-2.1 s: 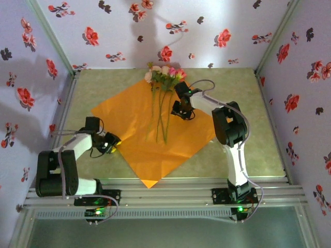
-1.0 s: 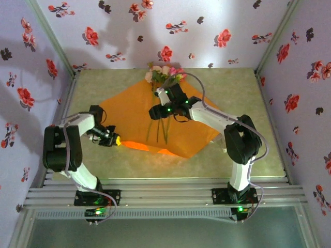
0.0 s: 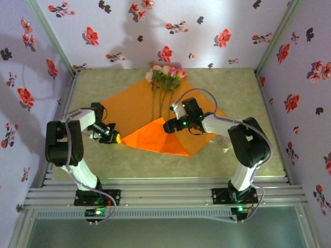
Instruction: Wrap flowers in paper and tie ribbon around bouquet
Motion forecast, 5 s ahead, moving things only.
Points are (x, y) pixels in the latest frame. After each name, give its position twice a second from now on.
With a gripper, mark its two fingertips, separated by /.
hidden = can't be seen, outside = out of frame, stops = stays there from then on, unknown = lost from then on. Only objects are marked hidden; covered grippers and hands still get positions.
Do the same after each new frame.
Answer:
robot's left gripper: (120, 141)/(120, 141) (120, 141)/(120, 141) (117, 143)/(119, 139) (123, 148)/(128, 135) (127, 141)/(130, 129) (128, 140)/(130, 134) (127, 141)/(127, 141) (129, 144)/(129, 144) (133, 144)/(133, 144) stops
robot's right gripper: (164, 128)/(172, 123) (156, 122)/(163, 119) (159, 121)/(160, 121) (161, 114)/(161, 114) (161, 115)/(162, 115) (162, 117)/(162, 117) (161, 118)/(164, 118) (163, 132)/(169, 140) (148, 144)/(150, 153) (150, 144)/(150, 145) (160, 144)/(161, 148)

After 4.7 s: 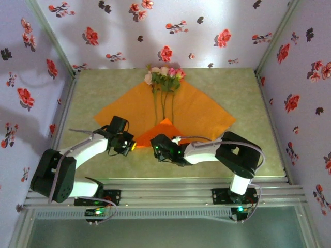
robot's left gripper: (134, 146)/(134, 146) (135, 146)/(135, 146) (134, 146)/(134, 146) (134, 147)/(134, 147) (133, 147)/(133, 147) (133, 149)/(135, 145) (140, 151)/(143, 146) (134, 152)/(138, 147) (126, 149)/(129, 146) (125, 148)/(125, 148) (125, 148)/(125, 148)
robot's right gripper: (153, 142)/(154, 148) (163, 145)/(163, 146) (173, 145)/(174, 147) (183, 145)/(185, 151) (191, 151)/(191, 151) (192, 151)/(193, 152) (192, 152)/(192, 152) (192, 152)/(192, 152) (191, 152)/(191, 152) (191, 152)/(191, 152) (186, 141)/(192, 150)

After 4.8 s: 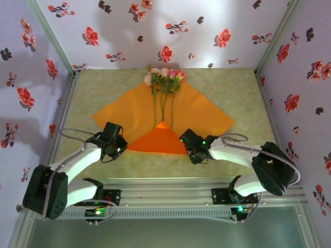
orange wrapping paper: (163, 120) (164, 121) (165, 120) (168, 117) (176, 118) (178, 120) stops
robot's left gripper: (124, 147)/(124, 147) (126, 149)/(126, 149) (128, 148)/(128, 148) (137, 143)/(137, 143) (141, 143)/(141, 143) (148, 142)/(148, 142) (150, 141)/(150, 141) (151, 141)/(151, 141) (143, 136)/(155, 136) (143, 146)/(150, 141) (145, 150)/(150, 146)
robot's right gripper: (190, 148)/(194, 156) (172, 143)/(173, 144) (145, 146)/(145, 146) (145, 146)/(145, 146) (145, 145)/(145, 145) (160, 128)/(165, 134) (164, 120)/(171, 128) (163, 129)/(163, 129) (169, 128)/(169, 128) (170, 128)/(170, 128) (174, 129)/(174, 129)

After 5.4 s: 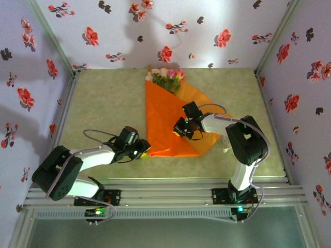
robot's left gripper: (146, 150)/(150, 147) (149, 147)/(150, 146) (149, 147)/(149, 147) (151, 147)/(151, 147) (152, 147)/(152, 147) (151, 146)/(151, 146) (153, 148)/(153, 148) (151, 145)/(155, 140) (152, 139)/(155, 135) (155, 132)/(158, 129) (153, 124)/(153, 123)
robot's right gripper: (175, 132)/(175, 132) (174, 132)/(174, 132) (171, 132)/(177, 140) (158, 150)/(162, 160) (158, 147)/(159, 154) (158, 149)/(159, 149) (159, 149)/(159, 149) (159, 149)/(159, 150) (160, 148)/(160, 149) (163, 147)/(163, 148) (164, 149)/(164, 149)

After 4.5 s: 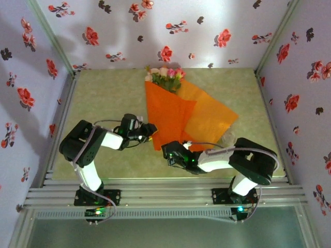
robot's left gripper: (155, 132)/(157, 129) (153, 124)/(153, 124) (152, 115)/(153, 113) (151, 108)/(153, 106) (151, 102)/(152, 99) (150, 95)/(152, 93) (150, 91)/(152, 88) (151, 88)/(153, 85) (148, 89)/(151, 84) (146, 108)/(148, 106) (148, 146)/(154, 141)

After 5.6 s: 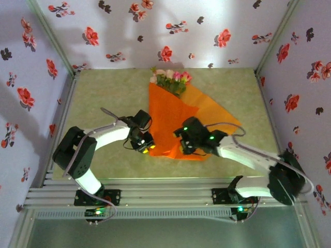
orange wrapping paper: (184, 122) (184, 122) (184, 122) (185, 122) (185, 122) (185, 122) (184, 120) (176, 118) (172, 115) (169, 116) (169, 116)
robot's left gripper: (149, 150)/(152, 147) (154, 140)/(156, 139) (168, 146)/(169, 146) (167, 148)/(168, 148) (167, 148)/(168, 148) (167, 148)/(168, 148) (167, 148)/(167, 148) (167, 148)/(167, 148) (167, 148)/(167, 148) (149, 141)/(157, 138) (159, 140)/(173, 140)
robot's right gripper: (176, 136)/(181, 147) (213, 141)/(220, 150) (213, 144)/(220, 152) (215, 145)/(219, 151) (234, 118)/(240, 127) (234, 122)/(239, 129) (237, 104)/(237, 105) (209, 83)/(209, 83) (179, 75)/(179, 75) (170, 83)/(170, 84) (169, 83)/(169, 83)

